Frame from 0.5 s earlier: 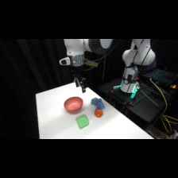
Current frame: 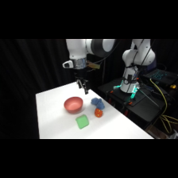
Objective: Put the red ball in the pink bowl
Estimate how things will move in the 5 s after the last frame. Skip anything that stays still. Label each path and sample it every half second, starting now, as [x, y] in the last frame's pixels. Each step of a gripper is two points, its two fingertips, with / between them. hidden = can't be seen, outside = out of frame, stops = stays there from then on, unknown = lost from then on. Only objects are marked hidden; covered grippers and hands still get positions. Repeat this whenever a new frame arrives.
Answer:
red ball: [98, 113] [98, 113] [98, 113] [98, 113] [97, 111] [95, 108] [93, 105] [86, 101] [78, 97] [76, 98] [77, 103]
robot gripper: [80, 88]/[86, 94] [87, 94]/[94, 100] [94, 99]/[101, 105] [96, 105]/[103, 110] [96, 107]/[102, 111] [94, 104]/[99, 108] [93, 101]/[96, 105] [86, 98]/[88, 101] [78, 95]/[80, 97] [76, 95]/[77, 98] [74, 94]/[76, 98]

